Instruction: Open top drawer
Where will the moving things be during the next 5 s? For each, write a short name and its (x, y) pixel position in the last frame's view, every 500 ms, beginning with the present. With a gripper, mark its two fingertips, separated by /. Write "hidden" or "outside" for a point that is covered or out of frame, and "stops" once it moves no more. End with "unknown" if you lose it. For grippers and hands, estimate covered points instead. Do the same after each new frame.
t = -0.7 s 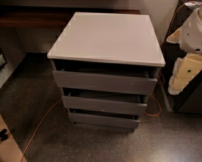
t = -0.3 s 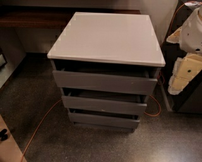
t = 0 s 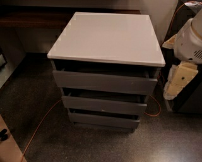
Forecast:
robot gripper: (163, 46)/(167, 98) (152, 55)/(154, 104) (143, 61)/(145, 107) (135, 66)/(137, 108) (130, 68)/(133, 109) (127, 71)/(130, 110) (123, 74)/(126, 111) (119, 72)/(121, 107) (117, 72)/(120, 104) (117, 72)/(118, 101) (116, 74)/(117, 96)

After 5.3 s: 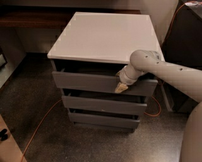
gray drawer: (105, 73) (105, 76) (104, 79) (104, 80) (104, 82) (104, 84) (103, 86) (103, 88) (102, 92) (102, 93) (102, 94)
robot gripper: (116, 75)/(116, 92) (116, 80)/(116, 93) (116, 83)/(116, 95) (116, 85)/(115, 96) (115, 87)/(115, 98) (114, 89)/(114, 100) (113, 91)/(113, 103) (113, 94)/(113, 105) (112, 99)/(112, 111) (112, 100)/(112, 112) (111, 102)/(111, 114)

